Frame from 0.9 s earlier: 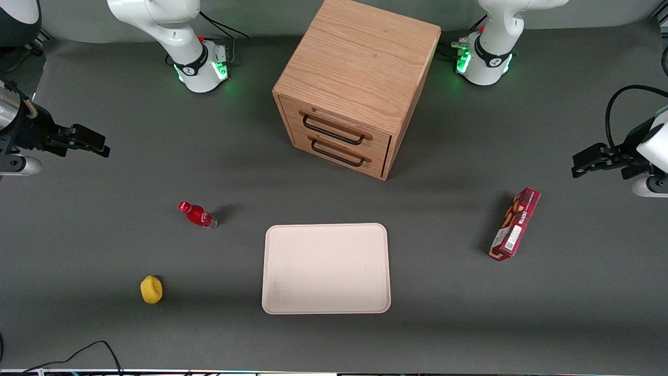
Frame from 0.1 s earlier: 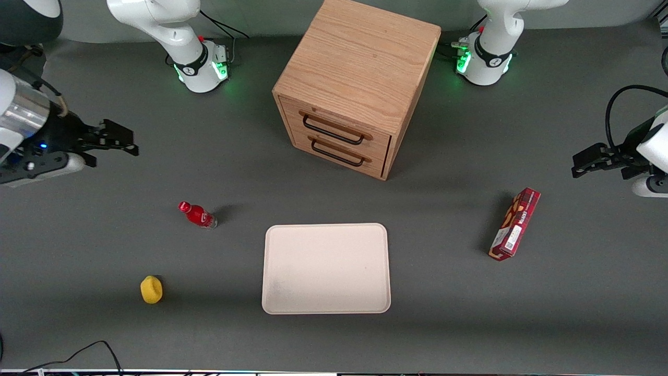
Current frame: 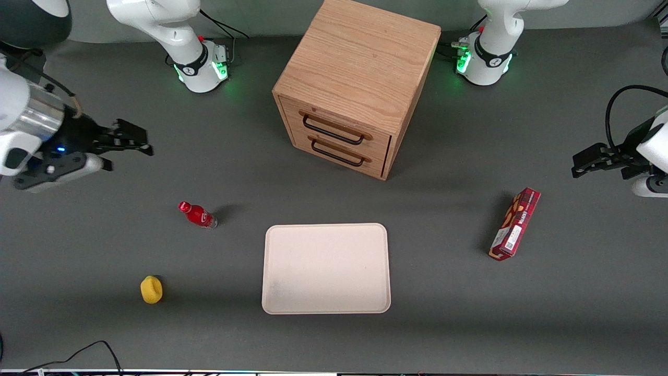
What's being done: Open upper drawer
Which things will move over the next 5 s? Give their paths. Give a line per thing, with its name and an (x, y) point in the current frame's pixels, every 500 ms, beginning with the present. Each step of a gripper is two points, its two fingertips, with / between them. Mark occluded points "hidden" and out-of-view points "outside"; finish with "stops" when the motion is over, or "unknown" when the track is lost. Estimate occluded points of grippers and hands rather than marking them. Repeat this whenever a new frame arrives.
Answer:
upper wooden drawer with dark handle: (351, 89) (351, 89) (351, 89) (351, 89) (351, 89) (346, 98) (342, 108) (335, 123) (329, 139) (322, 154) (317, 164)
gripper: (111, 166)/(149, 153) (227, 160)/(256, 134) (299, 160)/(319, 129) (316, 168)/(332, 137) (319, 163)/(333, 133) (322, 165)/(336, 135) (311, 186)/(325, 156) (298, 202)/(314, 173) (289, 223)/(308, 194) (279, 240)/(299, 210) (267, 251)/(287, 222)

